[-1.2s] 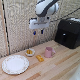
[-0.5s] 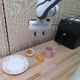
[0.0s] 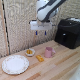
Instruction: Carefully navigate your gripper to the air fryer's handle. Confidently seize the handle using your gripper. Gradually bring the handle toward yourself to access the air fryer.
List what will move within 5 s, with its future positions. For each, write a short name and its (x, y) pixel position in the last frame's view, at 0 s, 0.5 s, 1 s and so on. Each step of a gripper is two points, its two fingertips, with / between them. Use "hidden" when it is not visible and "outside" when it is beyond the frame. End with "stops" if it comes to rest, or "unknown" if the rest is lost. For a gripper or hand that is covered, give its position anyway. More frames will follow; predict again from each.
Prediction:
gripper: (45, 34)/(38, 35) (48, 35)/(41, 35) (51, 36)/(45, 34) (55, 36)/(49, 34) (58, 35)/(53, 34) (61, 36)/(56, 35) (64, 37)/(59, 35) (68, 37)/(62, 35) (68, 38)/(62, 36) (66, 38)/(63, 38) (66, 39)/(63, 38)

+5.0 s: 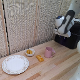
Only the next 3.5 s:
black air fryer drawer: (67, 38) (66, 39) (65, 39) (65, 39) (64, 40) (63, 41) (61, 42) (60, 42)
gripper: (66, 39)/(63, 38) (65, 39)/(63, 39) (63, 40)/(61, 39) (62, 40)/(60, 39) (61, 41)/(58, 40) (59, 43)/(56, 42) (56, 44)/(54, 43) (54, 45)/(53, 44)

